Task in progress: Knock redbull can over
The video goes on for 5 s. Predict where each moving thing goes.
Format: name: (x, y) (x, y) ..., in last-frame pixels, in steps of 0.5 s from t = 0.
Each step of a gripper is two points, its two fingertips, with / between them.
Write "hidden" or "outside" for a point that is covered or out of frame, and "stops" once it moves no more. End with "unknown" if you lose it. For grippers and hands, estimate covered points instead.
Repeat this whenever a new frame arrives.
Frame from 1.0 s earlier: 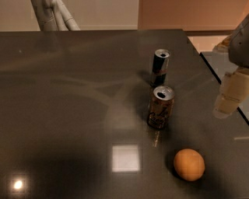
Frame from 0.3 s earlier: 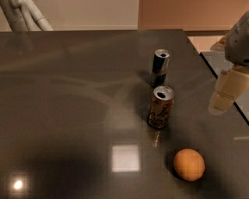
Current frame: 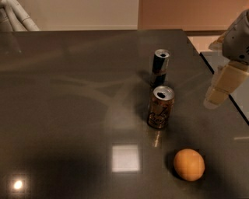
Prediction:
slim blue and silver Red Bull can: (160, 68) (160, 68) (160, 68) (160, 68) (160, 68) (160, 68) (160, 68) (160, 67) (161, 66) (164, 61) (167, 56)
robot gripper with beige fingers: (210, 105)/(210, 47) (198, 94)/(204, 44) (187, 84)/(199, 40) (177, 76)/(192, 39) (167, 73)/(186, 40) (159, 73)/(180, 43) (155, 72)/(175, 47) (157, 65)/(167, 53) (157, 63)/(164, 56) (160, 58)/(165, 50) (162, 53)/(167, 45)

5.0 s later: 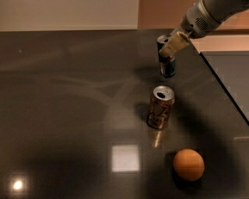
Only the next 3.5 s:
slim blue and silver Red Bull can: (167, 56) (161, 63) (156, 69) (151, 75) (147, 79) (144, 82) (143, 90) (143, 98)
copper LaCroix can: (161, 108) (161, 108) (161, 108) (161, 108) (161, 108) (161, 108) (166, 110) (170, 113)
robot gripper with beige fingers: (162, 53)/(167, 45) (158, 62)/(159, 51) (153, 70)/(152, 57) (149, 77)/(146, 62) (146, 83)/(142, 67) (145, 89)/(138, 72) (149, 100)/(133, 69) (153, 109)/(128, 65)

